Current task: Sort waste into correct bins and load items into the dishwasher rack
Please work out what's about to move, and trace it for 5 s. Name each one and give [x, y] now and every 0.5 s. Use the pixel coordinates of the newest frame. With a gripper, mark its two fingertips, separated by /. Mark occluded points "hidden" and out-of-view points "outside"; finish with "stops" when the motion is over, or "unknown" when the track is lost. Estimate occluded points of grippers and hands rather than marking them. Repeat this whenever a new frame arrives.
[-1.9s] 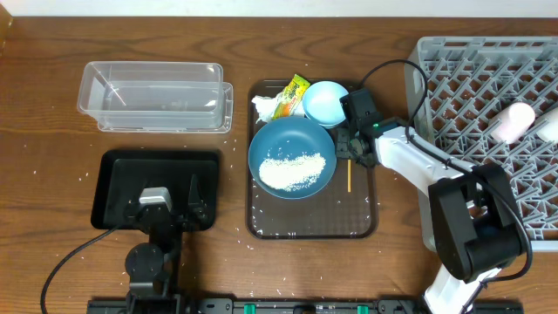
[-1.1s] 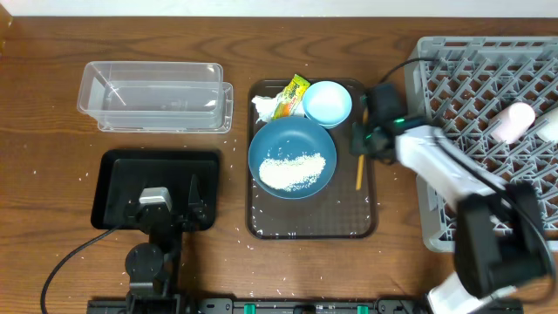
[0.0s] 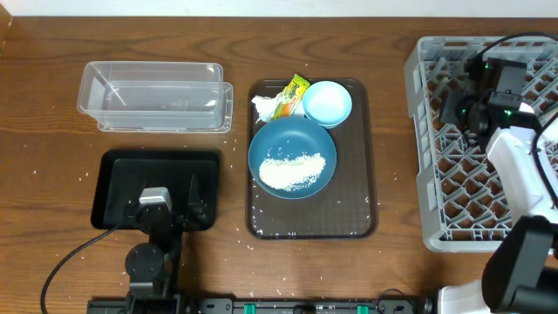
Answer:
robot's left gripper: [155, 177]/[200, 176] [155, 177]/[200, 176] [155, 177]/[200, 176] [155, 177]/[200, 176] [155, 177]/[200, 176] [155, 177]/[200, 176] [193, 174]/[231, 187] [229, 185]/[250, 215] [226, 177]/[257, 186] [288, 161]/[324, 187] [317, 157]/[350, 184]
robot's right gripper: [449, 101]/[454, 102] [414, 103]/[435, 106] [333, 122]/[365, 119] [297, 133]/[330, 124] [335, 106]/[370, 112] [377, 92]/[409, 107] stops

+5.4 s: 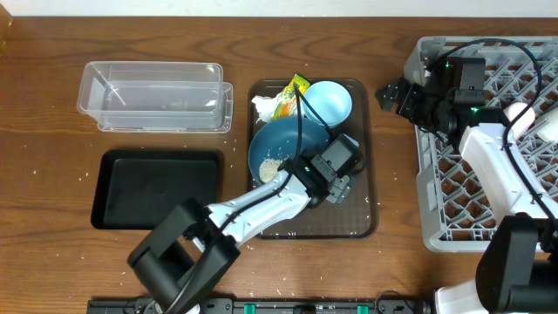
dark blue plate: [292, 157] [292, 157] [292, 157] [292, 157] [292, 157] [286, 158] [268, 153] [235, 153] [213, 153] [204, 159] [190, 168]
white rice: [292, 172] [292, 172] [292, 172] [292, 172] [292, 172] [288, 172] [265, 165] [228, 173] [203, 175] [192, 178] [180, 192]
robot's left gripper: [322, 164]/[349, 183] [329, 175]/[352, 192] [328, 173]/[346, 186] [332, 176]/[341, 182] [335, 177]/[336, 178] [336, 172]/[337, 172] [319, 162]/[320, 162] [271, 138]/[272, 138] [237, 129]/[238, 128] [214, 125]/[215, 125] [184, 138]/[184, 137]

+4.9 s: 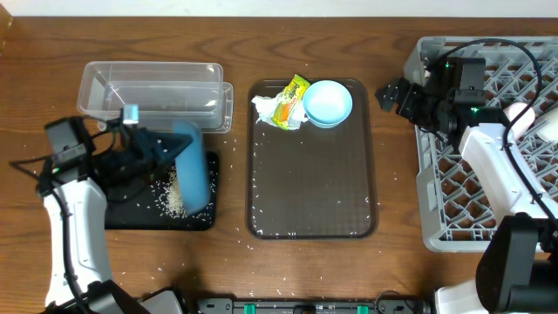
dark blue plate: [192, 167] [175, 171] [156, 174] [160, 177] [158, 178] [211, 174] [265, 170] [289, 169] [294, 170] stops
robot's left gripper: [189, 137]/[189, 136] [160, 142]/[160, 142] [137, 146]/[137, 145] [140, 150]/[140, 149] [138, 149]/[137, 149] [208, 160]/[209, 160] [291, 168]/[292, 169] [342, 178]/[343, 179] [338, 178]/[343, 181] [322, 172]/[340, 179] [153, 170]/[184, 158]

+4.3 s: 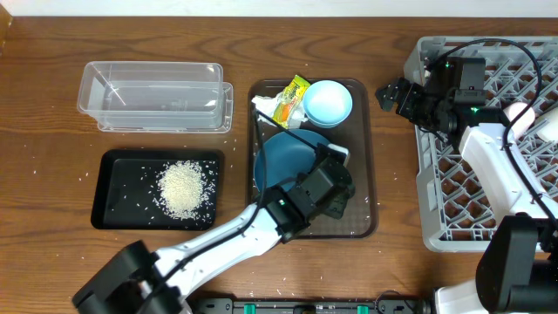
dark blue plate: [296, 171] [297, 171] [298, 171] [298, 171] [298, 171] [298, 171] [298, 171] [298, 171] [299, 170] [298, 166] [318, 133]
robot's left gripper: [339, 182]/[351, 187] [223, 158]/[249, 157] [97, 202]/[123, 171] [108, 211]/[133, 176] [115, 215]/[140, 181] stops
robot's right gripper: [377, 92]/[408, 108] [377, 92]/[408, 108] [372, 102]/[402, 120] [303, 139]/[334, 142] [253, 162]/[294, 145] [247, 153]/[288, 137] [246, 177]/[273, 160] [249, 193]/[267, 180] [256, 190]/[263, 184] [261, 187]/[261, 187] [260, 161]/[260, 161]

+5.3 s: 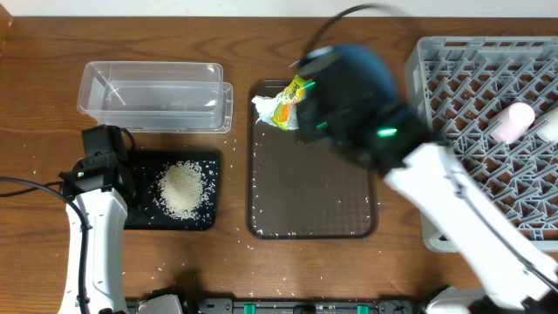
dark blue plate: [350, 88] [426, 48] [446, 31] [442, 37] [455, 48] [457, 50] [457, 50] [459, 53] [462, 57] [470, 69] [476, 77]
robot's right gripper: [312, 101]/[312, 101] [429, 30]/[429, 30] [441, 16]/[441, 16] [450, 28]/[450, 28] [481, 38]/[480, 43] [518, 48]/[526, 63] [488, 36]/[490, 37] [438, 32]/[438, 32] [465, 49]/[465, 49] [492, 33]/[498, 35] [442, 42]/[473, 54]

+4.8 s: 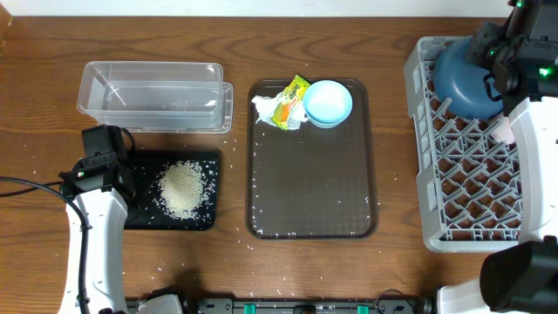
small light blue bowl: [327, 104] hidden hidden hidden hidden [331, 135] [331, 135] [331, 135] [336, 142] [441, 113] [527, 99]
robot's right gripper: [475, 35]/[498, 44] [389, 45]/[424, 53] [291, 119]/[328, 104] [296, 132]/[324, 116] [312, 148]/[330, 139] [314, 155]/[323, 151] [303, 147]/[316, 141] [309, 153]/[318, 149] [315, 150]/[315, 150] [371, 86]/[371, 86] [548, 82]/[548, 82]

